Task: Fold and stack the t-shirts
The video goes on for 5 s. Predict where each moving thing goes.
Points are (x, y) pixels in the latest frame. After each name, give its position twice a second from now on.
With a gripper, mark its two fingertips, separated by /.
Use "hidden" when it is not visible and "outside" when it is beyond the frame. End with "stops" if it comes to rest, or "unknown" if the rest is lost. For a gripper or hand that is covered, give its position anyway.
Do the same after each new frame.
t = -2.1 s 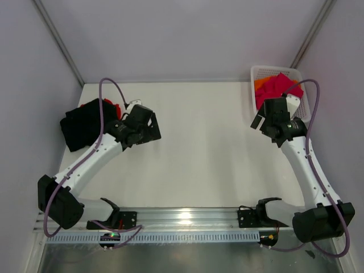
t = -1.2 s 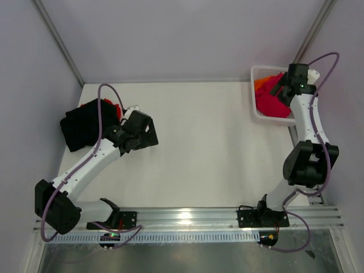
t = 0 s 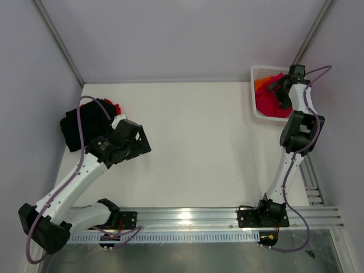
crimson t-shirt: (276, 96) (275, 97) (271, 95) (257, 90) (227, 95) (219, 137) (214, 163) (185, 167) (179, 166) (182, 167) (185, 168)
robot's left gripper: (127, 155)/(147, 147) (123, 155)/(143, 146) (125, 158)/(144, 149) (131, 162)/(149, 154) (136, 159)/(154, 153) (132, 148)/(150, 140) (127, 143)/(145, 135) (127, 145)/(144, 136) (126, 145)/(143, 136) (132, 147)/(148, 138) (141, 163)/(156, 156)
robot's right gripper: (269, 93)/(278, 107) (269, 108)/(272, 113) (262, 109)/(262, 109) (255, 72)/(255, 72) (229, 73)/(229, 73) (234, 118)/(234, 118) (209, 147)/(209, 147) (183, 145)/(183, 145) (192, 143)/(203, 142) (189, 153)/(202, 152) (177, 168)/(191, 164)

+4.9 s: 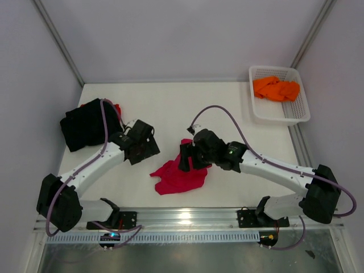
crimson t-shirt: (185, 168) (185, 168) (185, 168) (185, 168) (185, 168) (186, 164) (187, 161) (189, 157) (190, 154) (192, 151) (169, 140)
robot's left gripper: (141, 159)/(156, 152) (143, 167)/(157, 162) (138, 161)/(153, 156) (137, 155)/(152, 151) (135, 153)/(151, 149) (130, 154)/(146, 148) (130, 157)/(146, 151) (138, 150)/(152, 143) (126, 145)/(141, 138) (122, 141)/(135, 133) (126, 153)/(138, 145)
robot's right gripper: (179, 167)/(193, 163) (171, 186)/(184, 177) (169, 193)/(181, 181) (173, 202)/(183, 189) (164, 201)/(173, 187) (161, 191)/(168, 179) (172, 179)/(172, 179) (180, 153)/(180, 153) (196, 114)/(196, 114) (182, 111)/(183, 111) (172, 105)/(172, 105)

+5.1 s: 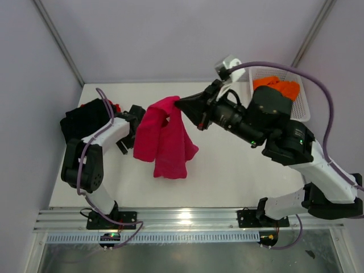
crimson t-shirt: (165, 138) (190, 151) (213, 165) (212, 166) (212, 167) (211, 168) (211, 169) (210, 169) (210, 169) (207, 164) (195, 145)
robot's left gripper: (126, 153)/(138, 145) (128, 153)/(140, 145) (131, 155)/(143, 147) (166, 176)/(179, 171) (171, 181)/(184, 176) (173, 172)/(186, 167) (172, 175)/(185, 169) (164, 188)/(178, 184) (174, 190)/(181, 188) (180, 182)/(180, 182) (171, 120)/(171, 120)
robot's right gripper: (175, 100)/(175, 100) (224, 89)/(224, 89) (238, 122)/(238, 122) (232, 123)/(232, 123) (233, 126)/(233, 126) (232, 131)/(232, 131) (232, 133)/(232, 133) (232, 135)/(232, 135) (231, 136)/(231, 136) (233, 138)/(233, 138) (239, 140)/(239, 140)

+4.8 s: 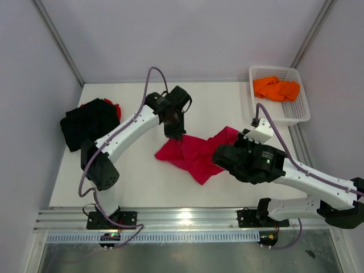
crimson t-shirt: (200, 153) (183, 127) (169, 127) (167, 126) (184, 122) (190, 129) (193, 137) (190, 146) stops
robot's left gripper: (180, 140)/(180, 140) (140, 93)/(140, 93) (106, 82)/(106, 82) (95, 81)/(95, 81) (87, 87)/(87, 86) (96, 95)/(96, 95) (131, 117)/(131, 117) (128, 121)/(139, 121) (127, 116)/(139, 114) stops
robot's right gripper: (238, 139)/(238, 139) (239, 140)/(239, 140) (239, 138)/(240, 138) (239, 133)/(239, 133) (258, 107)/(258, 107) (256, 103)/(256, 103) (231, 121)/(232, 122) (209, 133)/(228, 135) (191, 153)/(207, 145) (184, 165)/(195, 155) (176, 161)/(187, 152)

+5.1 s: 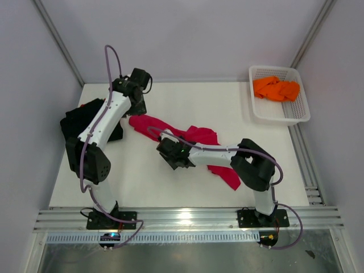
crimson t-shirt: (190, 147) (190, 147) (190, 147) (190, 147) (190, 146) (193, 142) (203, 139) (217, 136) (229, 134) stops
robot's left gripper: (126, 117)/(138, 114) (125, 120)/(137, 118) (121, 125)/(133, 123) (120, 128)/(132, 126) (122, 130)/(133, 129) (126, 131)/(137, 130) (129, 134)/(139, 132) (135, 135)/(144, 134) (172, 133)/(180, 127) (206, 142)/(213, 137) (201, 139)/(208, 134)
robot's right gripper: (177, 160)/(188, 151) (181, 155)/(190, 149) (183, 154)/(188, 151) (189, 152)/(189, 152) (192, 142)/(192, 142) (206, 89)/(206, 89) (234, 63)/(234, 63) (277, 40)/(277, 40) (266, 49)/(266, 49) (256, 58)/(256, 58) (252, 66)/(252, 66)

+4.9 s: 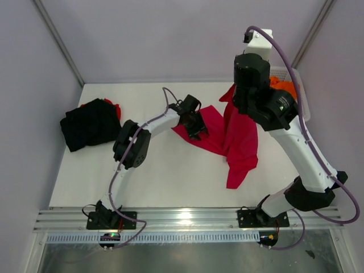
crimson t-shirt: (227, 133) (227, 133) (227, 133) (227, 133) (227, 133) (227, 133) (227, 133) (219, 131) (195, 117) (177, 111) (177, 135)
robot's left gripper: (201, 138)/(208, 134) (195, 126)/(203, 122) (192, 132)/(200, 127) (191, 134)/(199, 130) (194, 128)/(202, 124) (196, 126)/(199, 125) (194, 128)/(194, 128) (168, 86)/(168, 86) (116, 54)/(116, 54) (66, 67)/(66, 67) (45, 84)/(45, 84)
robot's right gripper: (252, 66)/(252, 66) (255, 67)/(255, 67) (254, 69)/(254, 69) (257, 71)/(257, 71) (257, 71)/(257, 71) (257, 71)/(257, 71) (257, 72)/(257, 72) (259, 75)/(259, 75) (265, 67)/(265, 67) (316, 70)/(316, 70) (327, 79)/(327, 79)

